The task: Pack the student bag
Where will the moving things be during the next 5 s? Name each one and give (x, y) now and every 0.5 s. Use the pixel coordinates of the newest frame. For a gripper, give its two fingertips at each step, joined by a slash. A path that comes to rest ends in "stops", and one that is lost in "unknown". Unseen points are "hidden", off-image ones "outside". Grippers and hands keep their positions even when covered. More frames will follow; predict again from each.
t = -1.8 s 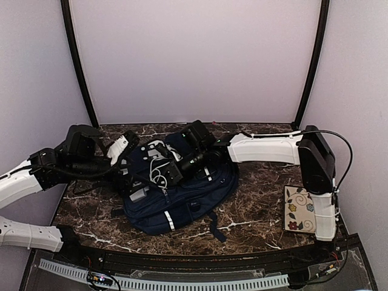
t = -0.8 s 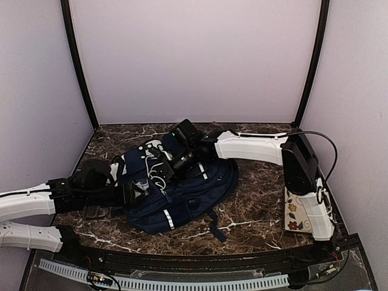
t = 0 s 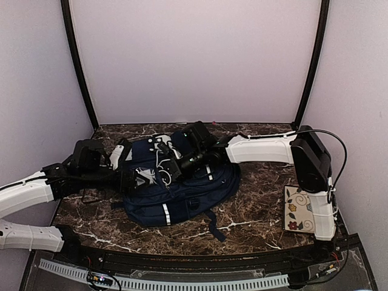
left gripper: (148, 179)/(142, 186) (123, 148)/(121, 155) (142, 151)/(140, 157) (162, 155)/(159, 160) (162, 161)/(158, 165) (157, 166)/(152, 171) (156, 168)/(150, 173) (155, 170)/(150, 174) (156, 170)/(151, 175) (148, 171)/(142, 176) (151, 174)/(148, 181)

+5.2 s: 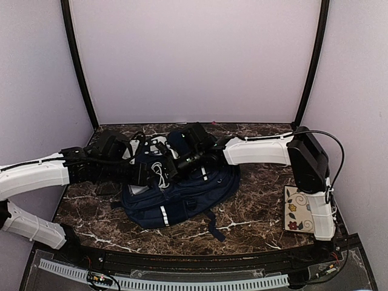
left gripper: (155, 175)/(152, 182) (157, 176)/(155, 182) (158, 178)/(155, 184) (154, 176)/(151, 185) (152, 177)/(148, 186) (152, 179)/(148, 187) (152, 178)/(148, 186) (153, 173)/(147, 184) (151, 170)/(145, 183) stops
right gripper: (164, 175)/(169, 179) (164, 175)/(169, 180) (165, 176)/(169, 181) (161, 174)/(166, 179) (162, 173)/(166, 178) (163, 168)/(167, 173) (164, 170)/(168, 175) (160, 175)/(165, 180) (156, 174)/(161, 178) (158, 171)/(162, 175) (159, 167)/(163, 171)

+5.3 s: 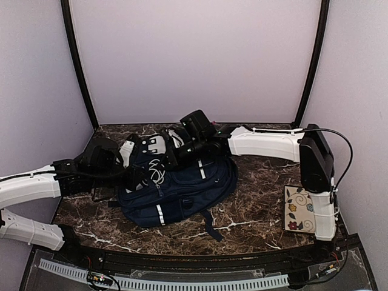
white charger with coiled cable: (146, 177) (140, 178) (139, 179) (140, 179) (138, 179) stops
left gripper: (148, 172)/(142, 184) (147, 170)/(141, 180) (146, 172)/(141, 181) (146, 173)/(141, 182) (145, 172)/(140, 181) (147, 170)/(142, 180) (148, 170)/(143, 180) (150, 170)/(145, 180) stops
right gripper: (159, 164)/(164, 169) (149, 167)/(154, 173) (153, 166)/(158, 171) (155, 171)/(160, 176) (149, 175)/(154, 180) (149, 173)/(154, 178) (155, 174)/(160, 178) (155, 174)/(161, 178) (154, 174)/(159, 179) (153, 174)/(159, 179) (161, 171)/(166, 175)

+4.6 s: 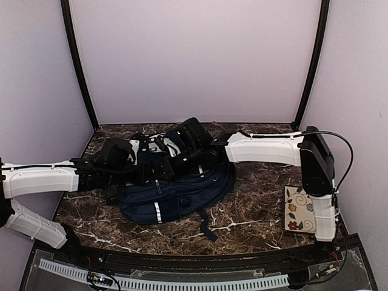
left gripper: (153, 170)/(150, 178) (150, 172)/(146, 179) (149, 172)/(146, 179) (148, 171)/(144, 179) (141, 170)/(138, 178) (135, 168)/(131, 176) (130, 169)/(127, 176) (130, 175)/(127, 182) (130, 180)/(127, 187) stops
right gripper: (155, 174)/(161, 179) (163, 169)/(168, 173) (161, 169)/(166, 173) (161, 169)/(166, 173) (159, 181)/(164, 186) (158, 194)/(162, 200) (156, 201)/(160, 208) (154, 195)/(157, 202) (151, 189)/(154, 196) (148, 188)/(151, 194) (146, 187)/(150, 193)

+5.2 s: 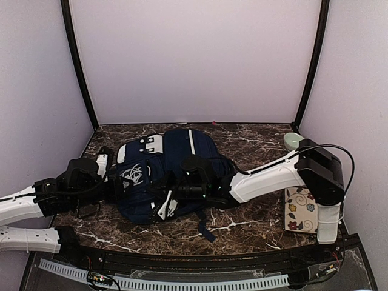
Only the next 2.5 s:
left gripper: (133, 182)/(129, 189) (139, 188)/(136, 195) (150, 182)/(151, 188) (159, 188)/(160, 194) (162, 188)/(162, 196) (156, 145)/(149, 161)
right gripper: (146, 187)/(150, 193) (144, 174)/(148, 177) (144, 169)/(147, 173) (142, 167)/(146, 172) (148, 144)/(152, 149) (185, 102)/(196, 112)

